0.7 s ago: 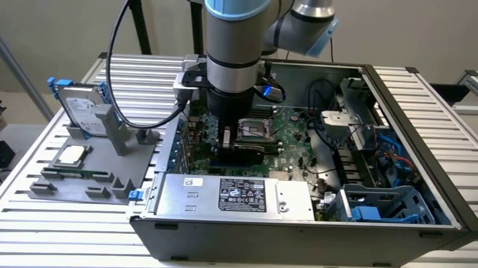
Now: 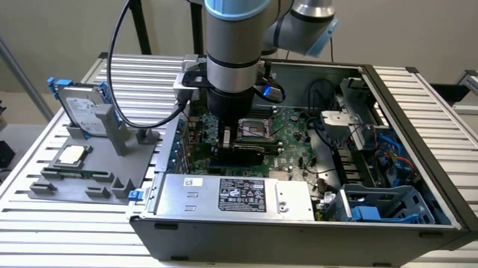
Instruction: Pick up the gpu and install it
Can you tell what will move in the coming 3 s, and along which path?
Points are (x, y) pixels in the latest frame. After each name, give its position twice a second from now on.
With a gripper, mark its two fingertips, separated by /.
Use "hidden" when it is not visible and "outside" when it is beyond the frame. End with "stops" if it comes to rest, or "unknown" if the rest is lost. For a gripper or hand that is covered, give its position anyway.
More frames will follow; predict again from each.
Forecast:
gripper: (227, 155)/(227, 155) (227, 155)/(227, 155) (227, 156)/(227, 156) (227, 156)/(227, 156) (228, 132)/(225, 165) (228, 125)/(225, 157) (227, 137)/(227, 137)

